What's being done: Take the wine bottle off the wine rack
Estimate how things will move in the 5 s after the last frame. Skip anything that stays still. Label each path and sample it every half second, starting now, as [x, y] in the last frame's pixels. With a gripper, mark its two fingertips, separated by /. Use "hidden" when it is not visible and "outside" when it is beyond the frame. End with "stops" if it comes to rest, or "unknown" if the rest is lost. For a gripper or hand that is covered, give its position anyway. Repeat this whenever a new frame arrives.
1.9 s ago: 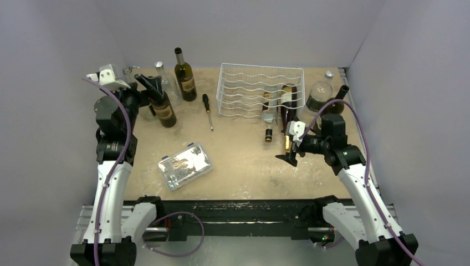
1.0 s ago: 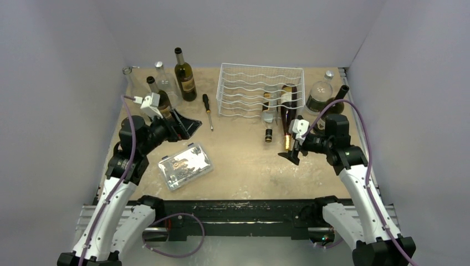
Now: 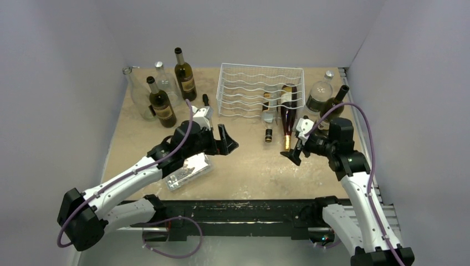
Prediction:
clear square bottle with black cap: [269, 113] [269, 113] [269, 113] [269, 113] [269, 113] [269, 113] [269, 113] [268, 116] [265, 121] [262, 126] [257, 131]
robot's left gripper: [221, 143]/[237, 145] [231, 143]/[248, 143] [243, 137]/[261, 136] [257, 134]/[272, 133] [263, 133]/[274, 133] [266, 132]/[275, 131] [268, 132]/[274, 131] [266, 132]/[270, 131] [259, 135]/[264, 135] [253, 141]/[258, 141] [247, 148]/[252, 148]

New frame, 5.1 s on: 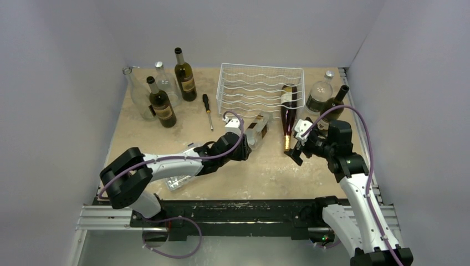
clear square bottle with black cap: [256, 132] [249, 137] [246, 144] [247, 149] [250, 152] [253, 152] [254, 152] [255, 153] [255, 154] [255, 156] [257, 158]
robot's left gripper: [245, 149]/[250, 149] [236, 154]/[241, 155] [232, 163]/[237, 164] [234, 168]/[238, 168] [239, 171]/[243, 171] [242, 173]/[246, 173] [243, 175]/[248, 174] [245, 175]/[249, 175] [243, 174]/[251, 173] [238, 172]/[251, 171] [225, 166]/[238, 170]
robot's right gripper: [284, 151]/[295, 131] [282, 154]/[292, 132] [280, 164]/[281, 141] [267, 164]/[264, 141] [260, 169]/[255, 147] [256, 169]/[251, 148] stops

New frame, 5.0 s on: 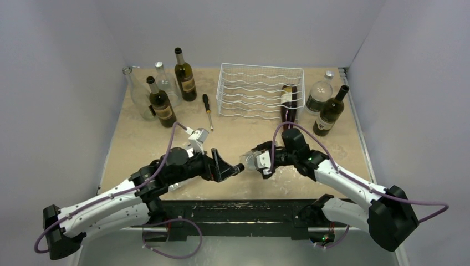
clear square bottle with black cap: [257, 158] [256, 158] [256, 159] [256, 159] [256, 159] [256, 160] [248, 162] [236, 159] [223, 155] [220, 146] [214, 135]
robot's left gripper: [225, 166]/[237, 170] [219, 162]/[229, 178] [230, 161]/[239, 179] [235, 155]/[243, 172] [240, 157]/[244, 166] [241, 157]/[243, 163] [235, 154]/[238, 159] [226, 146]/[230, 151] [218, 134]/[222, 138] [216, 121]/[220, 124] [207, 108]/[211, 110]
robot's right gripper: [254, 168]/[251, 151] [255, 169]/[253, 152] [254, 169]/[252, 153] [254, 170]/[252, 153] [254, 170]/[253, 153] [254, 172]/[252, 151] [259, 164]/[258, 140] [262, 165]/[260, 141] stops

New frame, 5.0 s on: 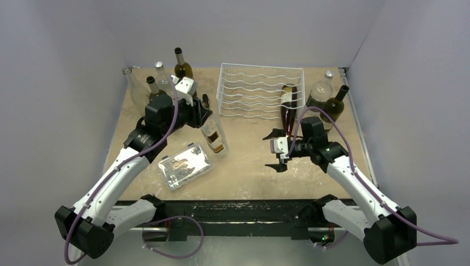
clear square bottle with black cap: [214, 135] [205, 124] [197, 112] [188, 101] [186, 100] stops
robot's left gripper: [207, 108]/[211, 110] [199, 99]/[203, 100] [190, 89]/[195, 90] [181, 78]/[187, 79] [178, 77]/[184, 77] [167, 64]/[185, 63] [162, 65]/[186, 66] [178, 105]/[197, 108] [189, 137]/[203, 139] [187, 147]/[202, 149] [182, 149]/[199, 152]
robot's right gripper: [265, 164]/[263, 141] [265, 167]/[263, 144] [266, 169]/[263, 146] [266, 170]/[263, 147] [266, 170]/[263, 147] [266, 170]/[263, 148] [269, 166]/[267, 143] [272, 157]/[275, 135] [274, 139]/[288, 124] [278, 132]/[296, 125] [282, 133]/[298, 130]

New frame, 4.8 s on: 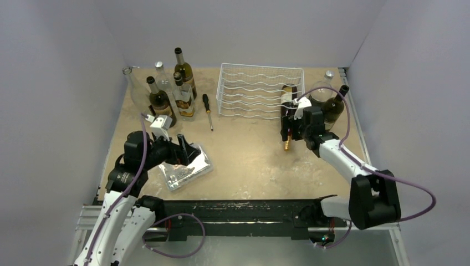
dark red wine bottle with gold foil: [289, 114] [289, 114] [288, 113] [288, 113] [288, 114] [289, 117] [290, 121] [291, 125] [292, 127] [291, 129] [291, 131]
white wire wine rack: [261, 91] [261, 91] [261, 91] [261, 91] [261, 91] [261, 91] [261, 91] [260, 92] [259, 95] [257, 99] [256, 101]
robot's left gripper: [184, 148]/[200, 151] [181, 148]/[198, 151] [180, 148]/[197, 151] [179, 148]/[197, 150] [179, 148]/[196, 150] [179, 147]/[196, 150] [178, 147]/[196, 150] [178, 147]/[195, 150] [178, 147]/[195, 150] [178, 147]/[195, 150] [196, 146]/[208, 154]
robot's right gripper: [282, 132]/[299, 128] [283, 128]/[296, 126] [282, 126]/[292, 126] [279, 131]/[291, 131] [281, 132]/[289, 132] [283, 136]/[291, 136] [287, 142]/[295, 141] [290, 144]/[298, 142] [291, 145]/[300, 143] [292, 147]/[301, 145] [293, 150]/[301, 147]

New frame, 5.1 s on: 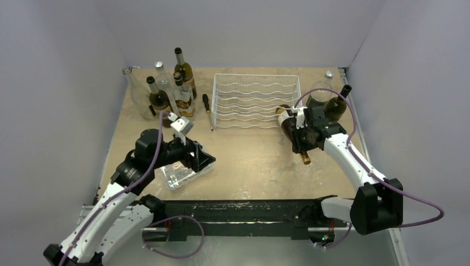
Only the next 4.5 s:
dark red wine bottle with gold foil: [291, 131] [289, 129] [289, 130] [289, 130] [292, 135] [295, 142] [298, 144] [299, 145] [298, 146] [297, 148]
robot's left gripper: [203, 147]/[215, 158] [220, 135]/[232, 149] [243, 115]/[249, 133] [245, 110]/[249, 126] [244, 111]/[247, 120] [243, 112]/[246, 120] [244, 113]/[247, 121] [246, 111]/[252, 122] [247, 106]/[257, 120] [247, 139]/[255, 158]
robot's right gripper: [293, 150]/[301, 147] [294, 149]/[301, 144] [296, 151]/[303, 146] [296, 150]/[303, 145] [299, 153]/[306, 147] [304, 158]/[310, 152] [309, 163]/[316, 157] [313, 161]/[318, 154] [315, 159]/[320, 151] [319, 163]/[320, 153]

